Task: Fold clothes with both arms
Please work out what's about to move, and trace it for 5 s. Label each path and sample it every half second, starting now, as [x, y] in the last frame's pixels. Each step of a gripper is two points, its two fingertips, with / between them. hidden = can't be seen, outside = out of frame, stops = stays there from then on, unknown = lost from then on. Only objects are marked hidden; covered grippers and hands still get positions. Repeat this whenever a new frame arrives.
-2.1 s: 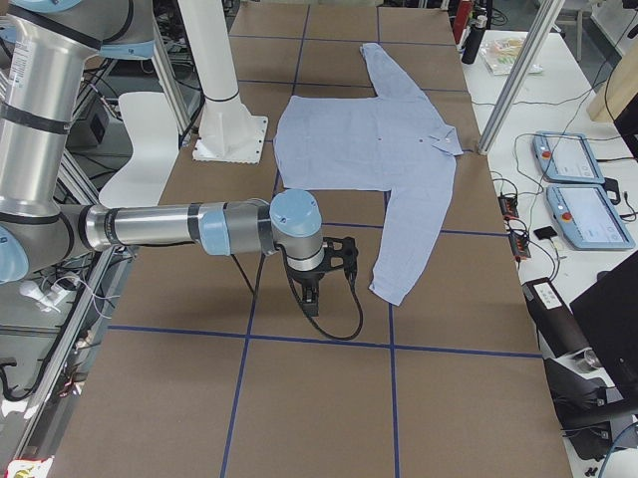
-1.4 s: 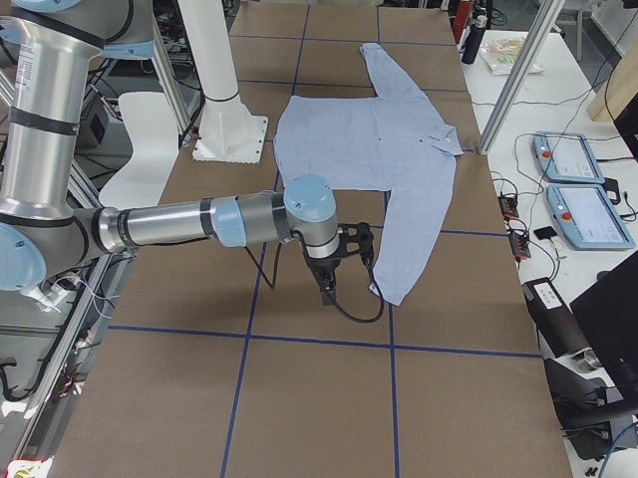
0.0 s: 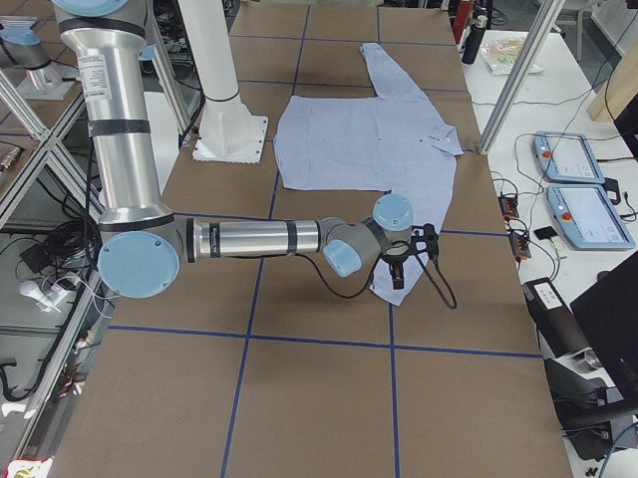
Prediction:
light blue long-sleeved shirt: [379, 156] [379, 156] [379, 156] [379, 156] [378, 156] [378, 156] [376, 152] [375, 148] [373, 143] [371, 140] [369, 139]
robot's right gripper: [393, 254]/[397, 283] [392, 262]/[392, 288] [386, 271]/[385, 293] [381, 274]/[381, 293] [378, 277]/[378, 293] [378, 283]/[378, 285] [389, 258]/[389, 259] [406, 196]/[406, 197] [404, 143]/[404, 144] [392, 120]/[392, 121] [379, 116]/[379, 117]

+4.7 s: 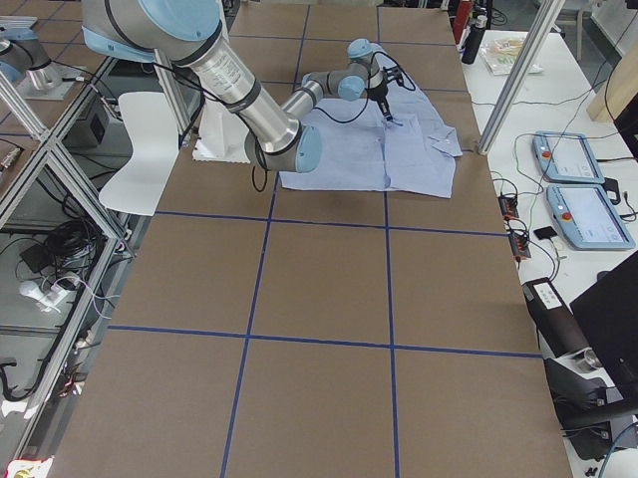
robot's right gripper: [387, 118]/[388, 119] [376, 116]/[376, 116] [372, 114]/[375, 119] [372, 106]/[378, 116] [385, 108]/[391, 121] [382, 116]/[386, 130] [378, 121]/[381, 133] [372, 113]/[375, 124] [366, 98]/[369, 109] [382, 88]/[386, 101] [405, 113]/[414, 127]

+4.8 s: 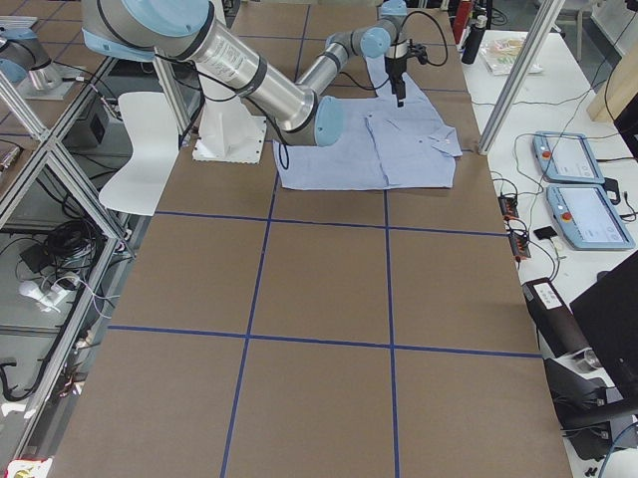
robot's left gripper: outside [371, 6]/[367, 13] [366, 24]/[363, 29] [366, 34]/[364, 39] [366, 42]/[365, 48] [367, 46]/[366, 52] [367, 50]/[366, 52] [365, 52]/[365, 52] [378, 51]/[378, 52] [393, 70]/[393, 70] [379, 99]/[380, 99]
robot's right gripper: [397, 98]/[403, 111] [407, 141]/[420, 157] [403, 156]/[416, 174] stops

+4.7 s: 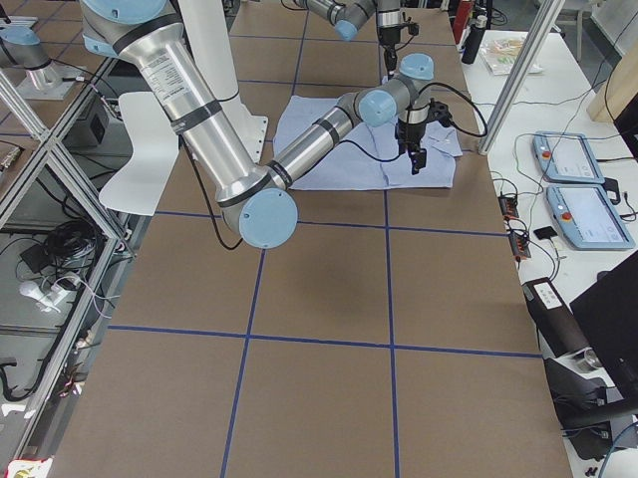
robot's left gripper: [392, 80]/[392, 80] [373, 106]/[373, 107] [358, 123]/[358, 125] [346, 138]/[347, 143] [340, 124]/[339, 132] [329, 99]/[327, 107] [319, 88]/[315, 95] [307, 91]/[304, 98] [302, 94]/[300, 100] stops
robot's right gripper: [402, 155]/[415, 173] [402, 156]/[414, 175] [401, 157]/[414, 176] [402, 157]/[414, 175] [383, 151]/[390, 170] [332, 146]/[331, 166] [306, 152]/[302, 171] stops

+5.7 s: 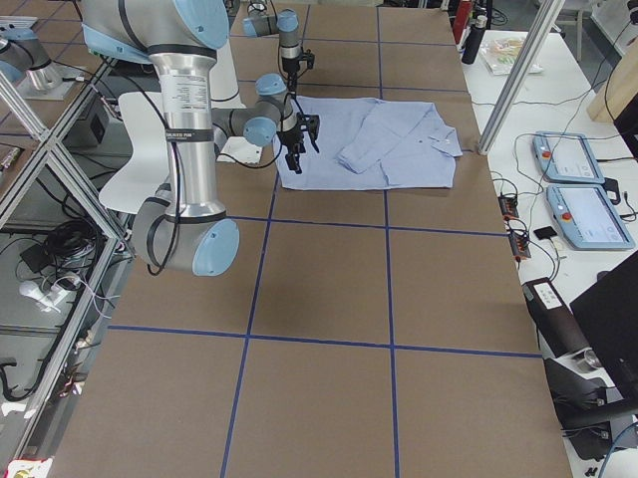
light blue long-sleeved shirt: [365, 144] [365, 144] [365, 144] [365, 144] [365, 144] [365, 144] [365, 144] [365, 144] [357, 141] [348, 136] [339, 132]
robot's left gripper: [294, 99]/[294, 99] [294, 98]/[294, 99] [294, 98]/[294, 98] [295, 97]/[295, 97] [295, 97]/[295, 97] [295, 97]/[295, 97] [295, 97]/[295, 97] [294, 97]/[294, 97] [294, 96]/[294, 96] [285, 80]/[285, 80] [270, 61]/[270, 61]
robot's right gripper: [303, 154]/[300, 173] [300, 163]/[297, 183] [296, 169]/[290, 189] [292, 176]/[287, 190] [288, 179]/[286, 185] [287, 182]/[286, 185] [286, 185]/[285, 190] [285, 186]/[284, 189] [285, 186]/[285, 186] [282, 171]/[282, 171] [262, 144]/[262, 145]

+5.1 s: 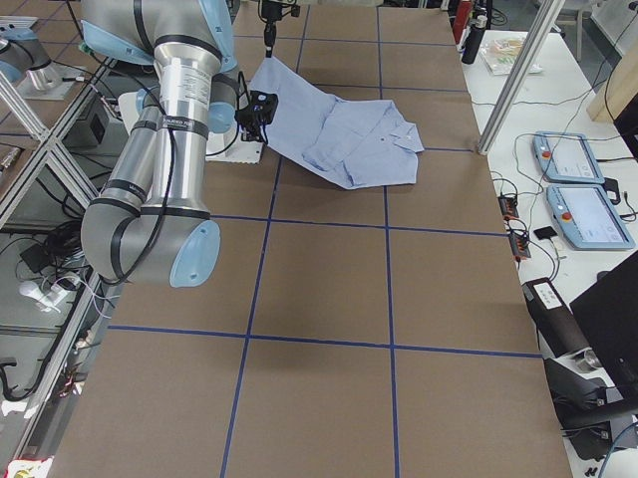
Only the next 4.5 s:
light blue long-sleeved shirt: [337, 131] [346, 134] [355, 137] [364, 140] [370, 140] stops
robot's left gripper: [270, 59]/[270, 59] [291, 68]/[291, 68] [332, 71]/[332, 71] [364, 82]/[364, 82] [374, 84]/[374, 84] [377, 77]/[377, 77] [376, 76]/[376, 76] [377, 83]/[377, 83] [379, 89]/[379, 90] [367, 79]/[365, 85]
robot's right gripper: [261, 141]/[261, 142] [291, 147]/[291, 147] [339, 137]/[339, 137] [376, 158]/[376, 159] [398, 163]/[398, 164] [404, 126]/[404, 126] [399, 127]/[399, 127] [405, 162]/[405, 162] [404, 167]/[404, 169] [407, 159]/[408, 173]

